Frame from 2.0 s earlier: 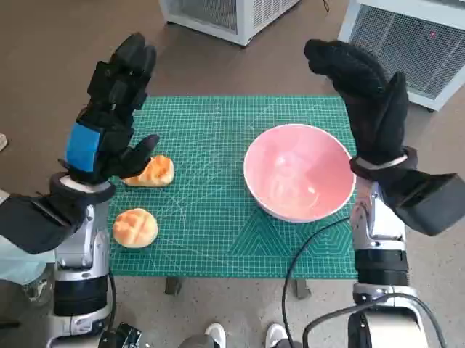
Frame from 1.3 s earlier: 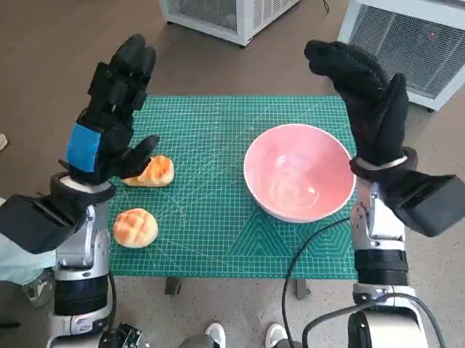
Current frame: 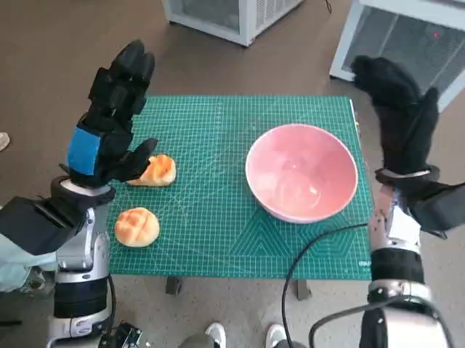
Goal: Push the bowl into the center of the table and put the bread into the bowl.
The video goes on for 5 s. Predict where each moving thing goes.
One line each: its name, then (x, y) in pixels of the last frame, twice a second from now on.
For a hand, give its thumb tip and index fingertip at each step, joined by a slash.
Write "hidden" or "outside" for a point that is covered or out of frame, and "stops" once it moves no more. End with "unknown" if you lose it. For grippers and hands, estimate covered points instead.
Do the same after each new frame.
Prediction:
pink bowl: (299, 173) (299, 173) (299, 173) (289, 177) (276, 182) (266, 185) (252, 189) (237, 189) (234, 189) stops
hand on the left: (155, 141)/(150, 55) (150, 141)/(145, 56) (148, 143)/(145, 58) (142, 147)/(137, 63) (134, 151)/(128, 68) (125, 154)/(116, 74) (117, 158)/(106, 80) (113, 160)/(102, 83) (112, 162)/(99, 87) (112, 162)/(97, 88) (118, 160)/(102, 88)
hand on the right: (433, 90)/(357, 62) (432, 103)/(379, 87) (407, 114)/(368, 105) (385, 126)/(350, 119) (363, 138)/(330, 133) (350, 138)/(317, 134) (332, 134)/(299, 132) (317, 126)/(285, 125) (311, 120)/(279, 121) (323, 101)/(285, 99) (342, 80)/(294, 71)

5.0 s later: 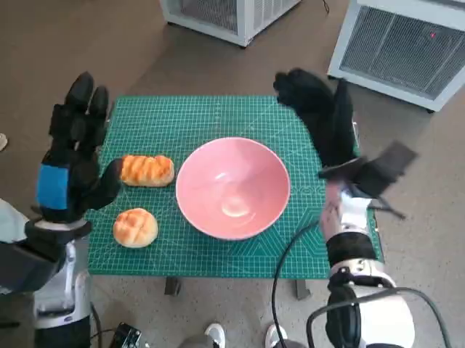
oblong ridged bread: (146, 170) (146, 170) (146, 170) (146, 170) (146, 170) (146, 170) (146, 170) (146, 170) (145, 169) (145, 168) (134, 145)
hand on the left: (118, 160)/(102, 88) (130, 156)/(116, 79) (135, 158)/(123, 80) (135, 167)/(129, 93) (136, 177)/(134, 107) (137, 187)/(141, 122) (142, 189)/(148, 133) (148, 189)/(155, 139) (148, 187)/(158, 145) (148, 184)/(159, 149) (139, 162)/(149, 126)
hand on the right: (342, 80)/(294, 71) (373, 79)/(287, 61) (383, 82)/(289, 60) (384, 83)/(289, 60) (385, 84)/(289, 60) (385, 86)/(288, 61) (388, 88)/(288, 61) (394, 91)/(292, 63) (400, 93)/(296, 64) (407, 93)/(300, 64) (408, 94)/(301, 64)

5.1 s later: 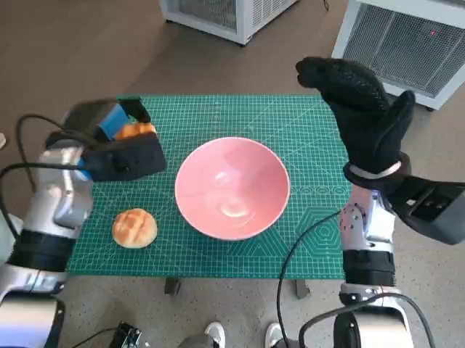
oblong ridged bread: (132, 138) (139, 121) (168, 125) (204, 151) (219, 173) (229, 187) (233, 193) stops
hand on the left: (137, 156)/(147, 119) (141, 139)/(153, 98) (167, 145)/(185, 102) (199, 169)/(224, 130) (214, 189)/(241, 152) (218, 200)/(250, 150) (199, 208)/(229, 137) (155, 222)/(170, 134) (139, 238)/(152, 150) (136, 254)/(150, 170) (135, 259)/(152, 183)
hand on the right: (408, 94)/(301, 64) (410, 94)/(301, 65) (410, 94)/(301, 65) (410, 96)/(302, 67) (412, 100)/(306, 71) (415, 102)/(308, 72) (414, 103)/(308, 73) (412, 105)/(306, 75) (409, 105)/(304, 75) (410, 103)/(303, 74) (411, 101)/(303, 73)

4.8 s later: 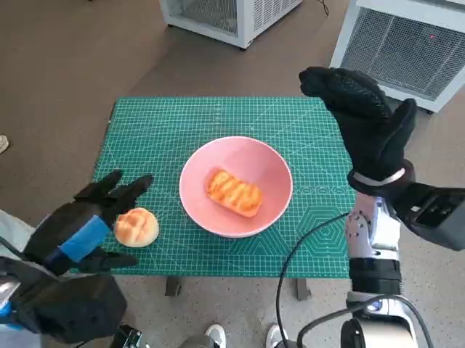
round bread bun: (135, 228) (135, 228) (135, 228) (136, 227) (134, 223) (130, 195) (143, 171) (183, 158) (222, 146) (226, 165) (224, 172)
hand on the left: (135, 260)/(151, 178) (136, 257)/(154, 190) (137, 252)/(154, 195) (138, 246)/(152, 200) (137, 239)/(149, 206) (131, 213)/(144, 181) (142, 188)/(157, 158) (178, 175)/(197, 148) (215, 161)/(238, 138) (220, 179)/(248, 140) (221, 188)/(255, 134)
hand on the right: (411, 102)/(304, 73) (411, 100)/(303, 74) (411, 100)/(302, 74) (411, 100)/(302, 74) (411, 101)/(302, 74) (409, 101)/(301, 76) (408, 102)/(301, 77) (409, 105)/(302, 79) (410, 107)/(304, 80) (412, 110)/(305, 80) (413, 111)/(306, 80)

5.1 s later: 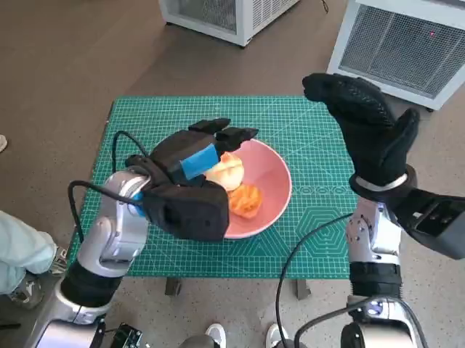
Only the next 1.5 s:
round bread bun: (222, 171) (238, 167) (243, 170) (243, 170)
hand on the left: (221, 189)/(256, 132) (219, 188)/(245, 116) (195, 140)/(166, 29) (154, 134)/(133, 28)
hand on the right: (413, 111)/(307, 80) (412, 109)/(307, 79) (411, 97)/(303, 67) (411, 86)/(305, 51)

